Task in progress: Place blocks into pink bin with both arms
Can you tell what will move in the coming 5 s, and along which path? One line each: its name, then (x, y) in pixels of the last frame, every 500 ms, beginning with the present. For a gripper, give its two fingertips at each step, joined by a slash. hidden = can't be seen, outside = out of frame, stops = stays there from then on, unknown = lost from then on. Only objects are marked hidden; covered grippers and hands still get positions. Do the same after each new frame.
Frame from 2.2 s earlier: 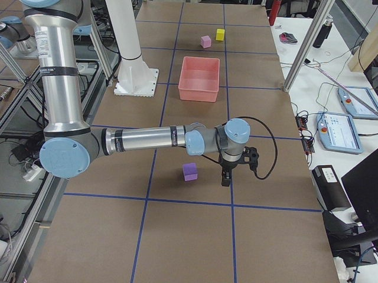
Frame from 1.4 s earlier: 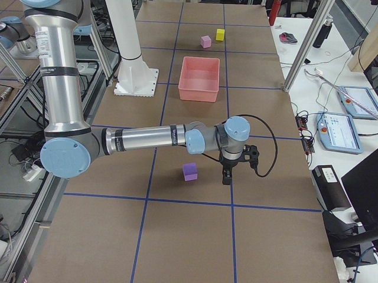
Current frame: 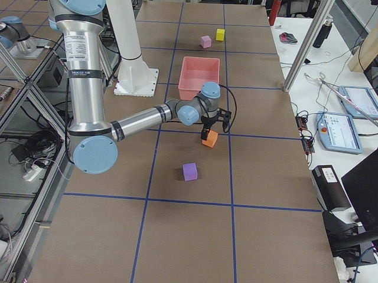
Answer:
orange block: (210, 139) (210, 139) (210, 139) (210, 134) (213, 110) (215, 87) (212, 81) (206, 83) (200, 85) (198, 85) hidden
robot's left gripper: outside outside outside outside/(215, 2) (213, 16)/(215, 20) (210, 28)/(213, 32) (209, 30)/(212, 35) (206, 34)/(209, 40) (203, 39)/(206, 45) (204, 41)/(206, 46) (209, 40)/(212, 44)
robot's right gripper: (210, 126)/(205, 139) (209, 127)/(203, 139) (209, 131)/(204, 143) (209, 132)/(205, 141) (216, 111)/(213, 119) (216, 78)/(212, 86) (205, 70)/(201, 78) (199, 76)/(195, 84) (200, 76)/(194, 87) (207, 80)/(201, 91) (213, 100)/(208, 112)

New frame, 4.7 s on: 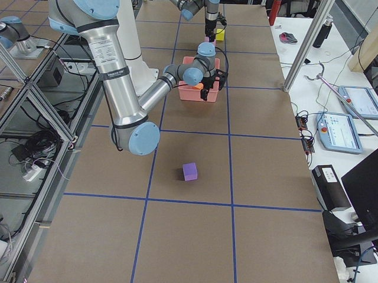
purple block: (190, 172) (190, 172) (190, 172) (190, 172) (190, 172) (190, 172) (190, 172) (190, 171) (190, 170) (192, 167) (203, 125)
pink block: (210, 42) (211, 42) (208, 51) (205, 62) (203, 70) (204, 74) (207, 76) (208, 77) (208, 77) (208, 77) hidden
robot's left gripper: (207, 42)/(209, 46) (208, 41)/(211, 46) (199, 57)/(202, 63) (200, 66)/(202, 72) (200, 67)/(203, 73) (200, 66)/(204, 74) (201, 65)/(204, 74) (201, 65)/(204, 73) (205, 60)/(209, 68) (213, 38)/(214, 45) (222, 20)/(219, 27)
robot's right gripper: (211, 88)/(205, 99) (213, 114)/(209, 126) (210, 132)/(207, 146) (203, 144)/(201, 158) (195, 155)/(194, 170) (195, 155)/(196, 170) (193, 158)/(195, 173) (191, 162)/(194, 178) (191, 166)/(193, 177) (196, 154)/(198, 164) (211, 126)/(211, 135)

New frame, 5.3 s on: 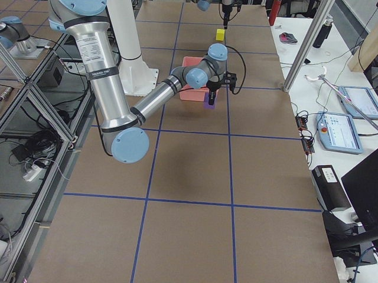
purple block: (210, 101) (204, 84) (199, 71) (196, 71) (196, 74) stops
yellow block: (220, 35) (220, 35) (220, 35) (220, 35) (220, 35) (220, 35) (215, 41) (207, 50) (199, 58) (194, 63) (192, 65)
robot's left gripper: (227, 21)/(225, 28) (228, 22)/(226, 29) (224, 25)/(223, 31) (223, 26)/(222, 32) (222, 29)/(221, 34) (221, 31)/(221, 36) (222, 33)/(222, 36) (220, 38)/(221, 40) (201, 56)/(203, 59) (193, 60)/(194, 64) (192, 62)/(193, 66)
robot's right gripper: (212, 98)/(211, 106) (205, 70)/(203, 78) (201, 66)/(199, 73) (198, 67)/(196, 73) (197, 70)/(195, 76) (197, 67)/(194, 76) (206, 70)/(202, 81) (214, 92)/(212, 105) (213, 110)/(213, 123) (213, 113)/(213, 126) (213, 113)/(213, 126)

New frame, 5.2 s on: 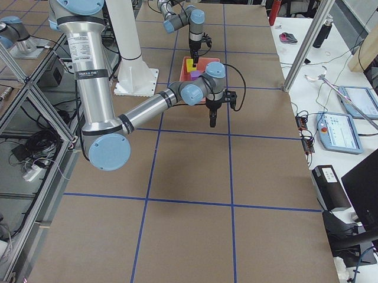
robot's left gripper: (192, 62)/(194, 67) (193, 55)/(196, 62) (203, 33)/(205, 39) (218, 5)/(215, 12) outside outside outside outside outside outside outside
robot's right gripper: (213, 113)/(212, 126) (214, 112)/(213, 125) (219, 117)/(219, 132) (221, 142)/(223, 159) (219, 155)/(221, 174) (218, 157)/(220, 176) (219, 158)/(221, 177) (219, 161)/(221, 180) (219, 165)/(220, 184) (218, 168)/(218, 187) (217, 170)/(218, 189)

